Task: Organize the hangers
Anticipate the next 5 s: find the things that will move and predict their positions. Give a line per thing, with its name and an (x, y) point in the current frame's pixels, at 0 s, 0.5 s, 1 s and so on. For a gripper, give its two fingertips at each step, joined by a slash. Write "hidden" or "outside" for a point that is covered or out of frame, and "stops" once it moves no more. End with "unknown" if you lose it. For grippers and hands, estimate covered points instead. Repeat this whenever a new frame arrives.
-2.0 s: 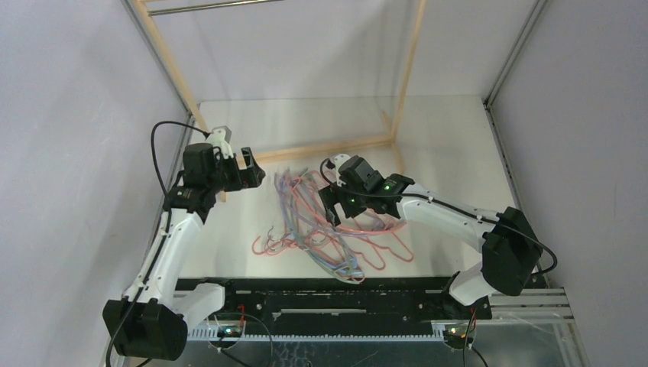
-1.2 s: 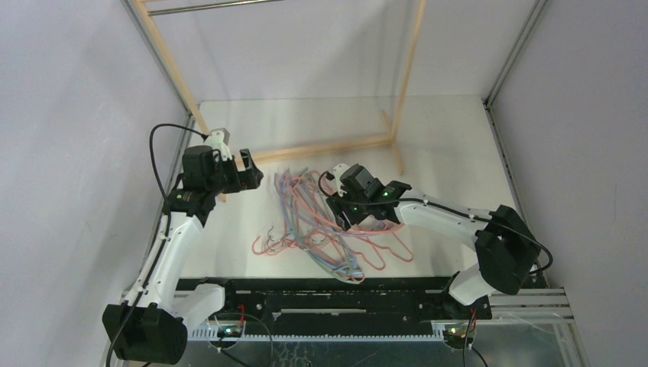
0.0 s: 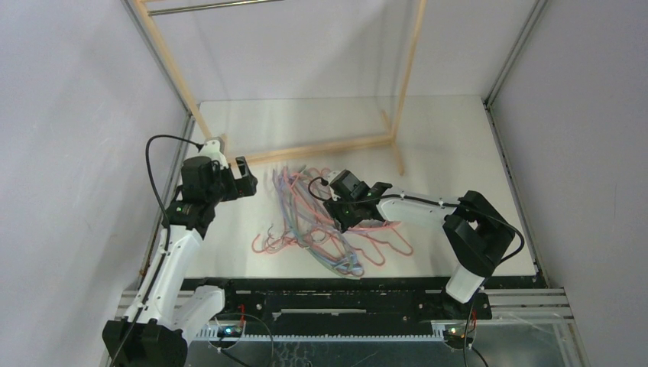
pink curved plastic hanger: (334, 210) (333, 205) (333, 203) (336, 216) (336, 218) (340, 216) (336, 200) (328, 151) (317, 90) (306, 62) (307, 51)
thin pink wire hanger: (352, 219) (354, 209) (354, 210) (351, 229) stops
robot's right gripper: (340, 226)/(351, 218) (347, 216)/(360, 208) (347, 213)/(347, 213) (336, 236)/(338, 233) (342, 236)/(349, 229) (341, 238)/(341, 238) (330, 220)/(330, 220) (327, 177)/(327, 177) (303, 90)/(303, 90) (299, 67)/(299, 67) (303, 52)/(303, 52)

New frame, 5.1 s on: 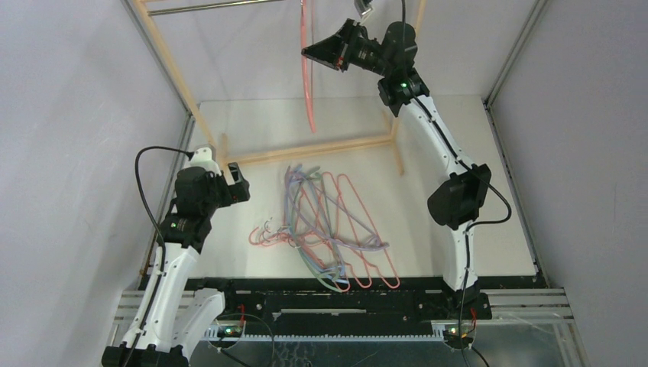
pink curved plastic hanger: (308, 49) (318, 47) (349, 43) (368, 46) (372, 51) stops
robot's right gripper: (304, 51)/(304, 51) (315, 48)/(315, 48) (349, 43)/(349, 43) (370, 38)/(374, 46) (367, 52)/(383, 64) (321, 156)/(347, 139) (338, 240)/(357, 221) (344, 254)/(358, 239) (348, 247)/(355, 240) (336, 242)/(337, 240) (340, 247)/(344, 243)

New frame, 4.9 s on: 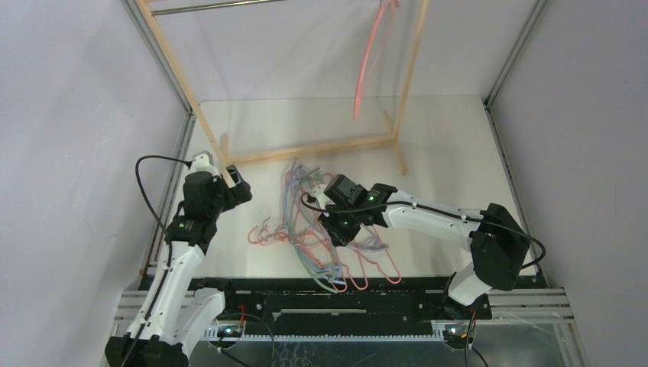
pink curved plastic hanger: (373, 50) (379, 51) (385, 53) (384, 53) (387, 52) (390, 51) (391, 50) (390, 48) (414, 48) (408, 43) (418, 45)
purple curved plastic hanger: (328, 214) (328, 214) (328, 214) (336, 216) (318, 171) (303, 94) (289, 64) (299, 65) (332, 59) (342, 61) (349, 56)
robot's right gripper: (335, 244)/(338, 240) (337, 249)/(348, 236) (340, 248)/(345, 242) (343, 246)/(343, 246) (317, 200)/(317, 200) (291, 108)/(291, 108) (279, 73)/(279, 73) (287, 72)/(287, 72) (316, 64)/(316, 64) (331, 54)/(335, 68) (326, 73)/(341, 84)

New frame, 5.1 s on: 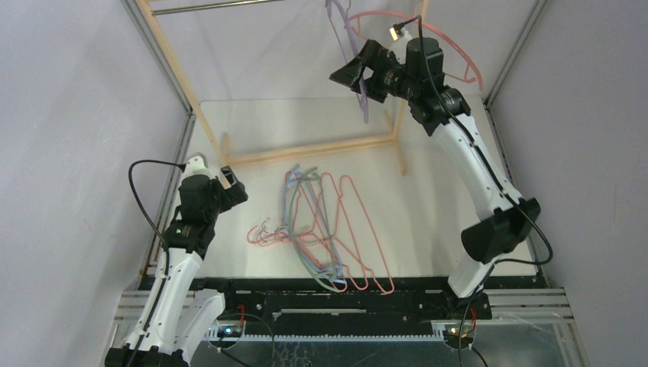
robot's right gripper: (331, 77)/(351, 87) (367, 97)/(400, 97) (380, 111)/(418, 102) (340, 215)/(364, 194) (305, 254)/(322, 235) (301, 279)/(314, 263) (310, 275)/(315, 270) (313, 259)/(316, 257) (310, 264)/(317, 257) (312, 270)/(317, 264) (317, 264)/(317, 264)

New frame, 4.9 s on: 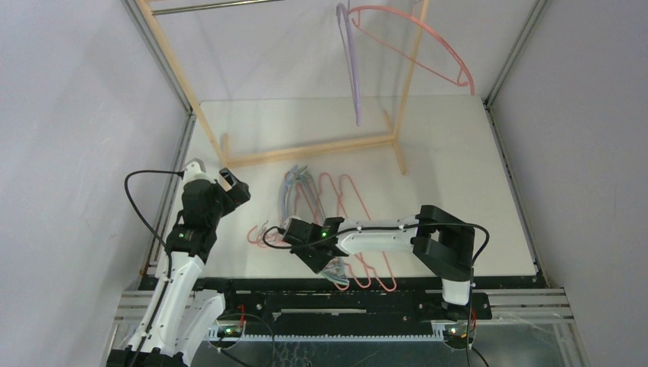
green curved plastic hanger: (312, 227) (310, 224) (307, 224) (307, 224) (307, 223) (308, 222) (307, 211) (314, 215) (320, 222) (320, 222) (325, 220)
robot's right gripper: (315, 267)/(315, 267) (318, 253)/(318, 253) (312, 256)/(312, 256) (311, 259)/(311, 258) (311, 261)/(313, 259) (312, 259)/(312, 259) (312, 245)/(312, 245) (320, 213)/(320, 213) (331, 242)/(336, 238) (321, 260)/(332, 248) (327, 250)/(330, 247)

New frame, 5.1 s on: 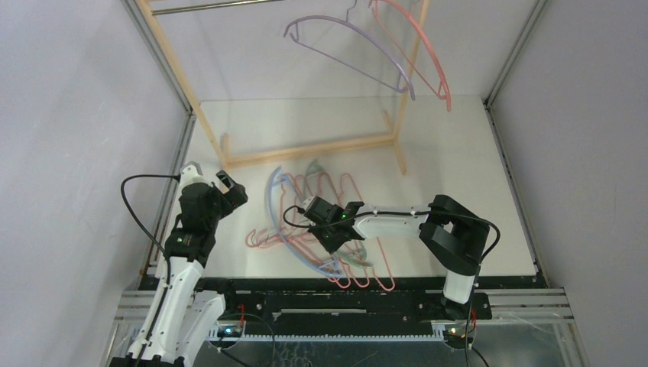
purple curved plastic hanger: (354, 51) (356, 52) (358, 53) (358, 53) (357, 54) (353, 55) (352, 55) (356, 56) (378, 52) stops
green curved plastic hanger: (329, 218) (334, 204) (294, 161) (279, 110) (270, 67) (271, 67) (282, 63) (303, 59) (329, 56) (344, 59) (347, 61)
robot's right gripper: (329, 248)/(329, 248) (333, 220)/(333, 220) (294, 184)/(294, 184) (252, 107)/(252, 107) (260, 76)/(260, 76) (260, 79)/(260, 79) (265, 72)/(265, 72) (291, 65)/(291, 65) (319, 57)/(319, 57) (315, 65)/(334, 77) (330, 64)/(362, 67)

